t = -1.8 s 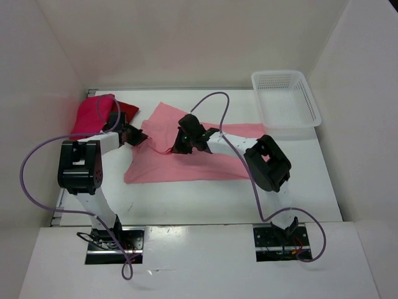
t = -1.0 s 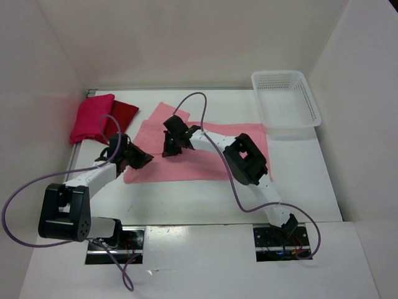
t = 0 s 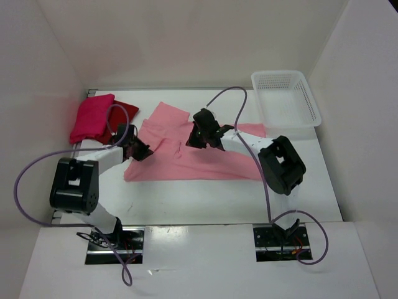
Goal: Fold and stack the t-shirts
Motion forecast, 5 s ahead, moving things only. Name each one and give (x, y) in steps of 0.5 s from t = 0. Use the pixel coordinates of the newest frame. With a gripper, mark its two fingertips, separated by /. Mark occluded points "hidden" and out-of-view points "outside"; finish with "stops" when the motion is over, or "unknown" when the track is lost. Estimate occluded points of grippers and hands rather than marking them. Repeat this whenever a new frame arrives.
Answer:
light pink t-shirt: (195, 149) (196, 147) (196, 147) (196, 148) (195, 151) (187, 169) stops
robot's left gripper: (152, 152)/(152, 152) (153, 145)/(153, 145) (141, 126)/(141, 126) (160, 163)/(160, 163) (158, 174)/(158, 174) (154, 191)/(154, 191) (150, 115)/(153, 113) (144, 118)/(150, 115) (144, 121)/(149, 119) (147, 120)/(147, 120) (147, 125)/(147, 125)
robot's right gripper: (187, 144)/(187, 144) (194, 147)/(194, 147) (203, 165)/(203, 165) (206, 171)/(206, 171) (208, 176)/(208, 176) (206, 194)/(206, 194) (214, 167)/(214, 167) (215, 168)/(215, 168) (216, 166)/(216, 166) (232, 150)/(233, 151) (249, 136)/(253, 138)

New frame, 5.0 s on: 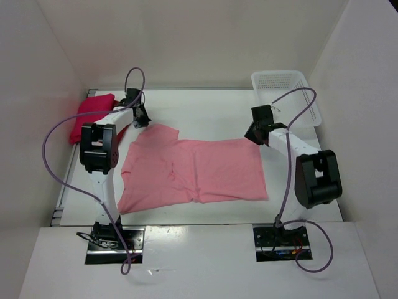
light pink t-shirt: (187, 169) (187, 169) (187, 169) (187, 169) (188, 169) (190, 173) (193, 179) stops
robot's left gripper: (146, 125)/(146, 125) (149, 122)/(149, 122) (150, 124)/(150, 124) (151, 125)/(151, 125) (147, 120)/(147, 120) (131, 136)/(131, 136) (132, 161)/(132, 161) (134, 181)/(134, 181) (123, 169)/(124, 169) (137, 154)/(137, 154) (151, 156)/(151, 156)
robot's right gripper: (248, 137)/(253, 139) (254, 137)/(259, 140) (253, 136)/(257, 137) (254, 137)/(254, 137) (257, 132)/(257, 132) (264, 149)/(264, 149) (266, 153)/(266, 153) (266, 160)/(266, 160) (266, 158)/(268, 159) (224, 151)/(224, 151) (168, 162)/(174, 162)

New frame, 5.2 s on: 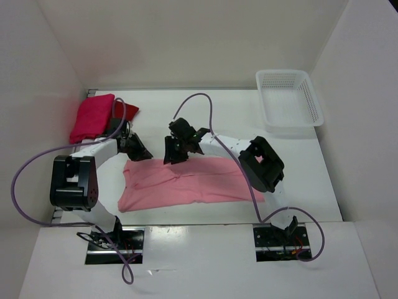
robot's left gripper: (151, 157)/(152, 156) (154, 163)/(154, 162) (155, 161)/(155, 161) (152, 160)/(153, 160) (152, 161)/(152, 160) (152, 161)/(152, 160) (152, 161)/(152, 160) (152, 161)/(152, 160) (153, 158)/(153, 158) (145, 141)/(147, 139) (142, 150)/(144, 149)
robot's right gripper: (164, 163)/(171, 163) (165, 170)/(165, 170) (179, 187)/(179, 187) (161, 167)/(168, 165) (166, 170)/(168, 169) (171, 181)/(171, 181) (171, 193)/(173, 192) (152, 179)/(152, 179) (153, 202)/(153, 202) (168, 148)/(168, 148) (147, 156)/(157, 154)

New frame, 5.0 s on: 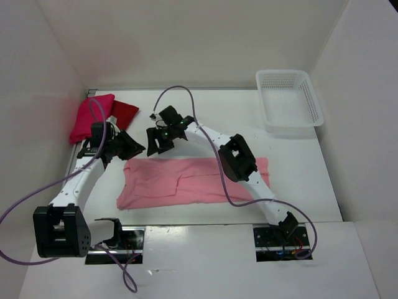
light pink t-shirt: (193, 181) (192, 179) (209, 152) (213, 143) (208, 145) (205, 146) (205, 146) (206, 146) (206, 145) (206, 141) (205, 138)
robot's left gripper: (142, 150)/(144, 148) (142, 151)/(144, 149) (156, 158)/(158, 157) (195, 188)/(201, 186) (189, 188)/(189, 188) (174, 198)/(184, 193) (181, 197)/(181, 197) (176, 205)/(176, 205) (176, 174)/(176, 174) (181, 145)/(181, 145) (178, 138)/(181, 136)
robot's right gripper: (148, 156)/(158, 154) (148, 169)/(148, 169) (199, 94)/(203, 98) (204, 98)/(216, 106) (231, 137)/(234, 140) (220, 194)/(229, 199) (226, 201)/(228, 202) (221, 219)/(221, 219) (233, 179)/(233, 179) (230, 146)/(230, 146) (228, 138)/(234, 142)

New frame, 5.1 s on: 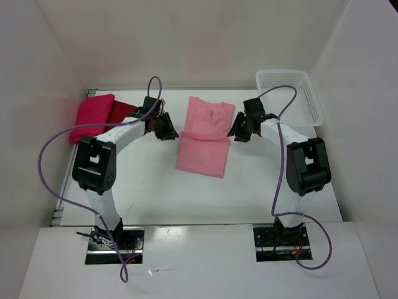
light pink t-shirt: (205, 138) (205, 138) (201, 147) (201, 147) (201, 149) (203, 159) (202, 148) (203, 142) stops
robot's left gripper: (176, 138)/(179, 137) (188, 164)/(189, 164) (180, 175)/(184, 173) (173, 185)/(178, 183) (178, 181)/(178, 181) (170, 189)/(170, 189) (179, 132)/(179, 132) (180, 122)/(183, 120) (187, 153)/(192, 150) (183, 172)/(194, 166) (169, 153)/(180, 145)
robot's right gripper: (228, 136)/(234, 139) (208, 153)/(208, 153) (212, 164)/(212, 164) (218, 179)/(228, 184) (222, 184)/(222, 184) (219, 198)/(219, 198) (228, 138)/(228, 138) (228, 125)/(233, 128) (217, 141)/(217, 141) (215, 151)/(218, 152) (212, 137)/(221, 140)

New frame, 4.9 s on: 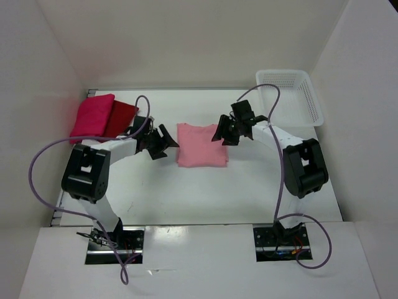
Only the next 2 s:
light pink t-shirt: (202, 146) (205, 137) (172, 123) (106, 110) (104, 110)
robot's left gripper: (167, 155)/(178, 146) (193, 139)/(194, 138) (174, 92)/(174, 92) (100, 139)/(102, 121) (119, 144)/(128, 129)
robot's right gripper: (213, 140)/(222, 144) (211, 135)/(220, 138) (222, 133)/(230, 137) (219, 139)/(228, 143) (215, 146)/(229, 153)

